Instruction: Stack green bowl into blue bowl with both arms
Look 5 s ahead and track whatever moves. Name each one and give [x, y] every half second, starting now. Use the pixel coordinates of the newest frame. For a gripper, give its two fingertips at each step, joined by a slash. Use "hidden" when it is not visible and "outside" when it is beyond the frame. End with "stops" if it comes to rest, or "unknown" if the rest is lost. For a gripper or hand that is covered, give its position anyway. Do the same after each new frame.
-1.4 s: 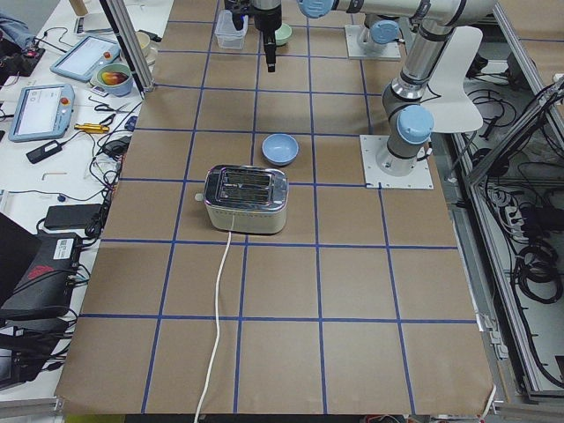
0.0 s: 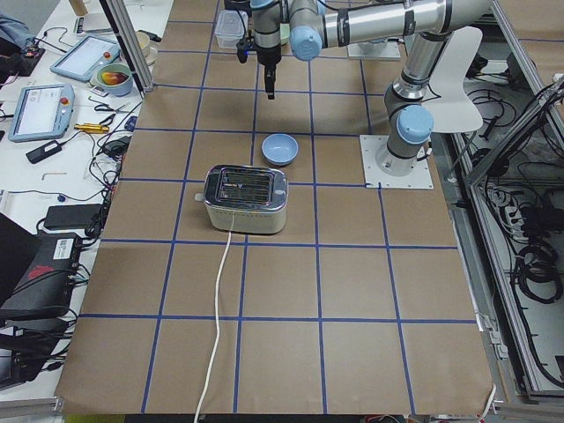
blue bowl: [280, 149] [280, 149] [280, 147] [280, 145] [273, 123] [262, 85] [259, 82] stops
green bowl: [278, 34] [278, 34] [278, 34] [278, 34] hidden hidden hidden hidden hidden hidden [252, 65]
right gripper: [271, 100]/[271, 94] [281, 130]/[281, 124] [281, 135]/[281, 131] [281, 136]/[281, 133] [274, 115]/[274, 113] [263, 78]/[263, 77] [258, 74]/[258, 71] stops
left gripper: outside outside outside [274, 31]/[273, 27] outside outside outside outside outside outside [250, 59]/[250, 58]

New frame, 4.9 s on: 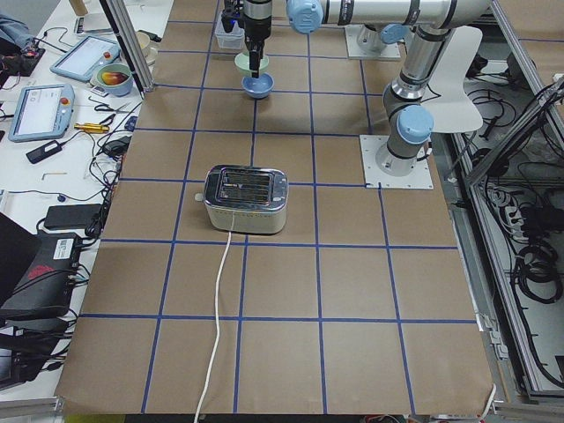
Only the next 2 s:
green bowl: [251, 63] [255, 71] [257, 77] stops
left gripper: [249, 57]/[249, 56] [252, 65]/[252, 63] [251, 64]/[250, 61] [255, 59]/[254, 55] [264, 52]/[264, 48]

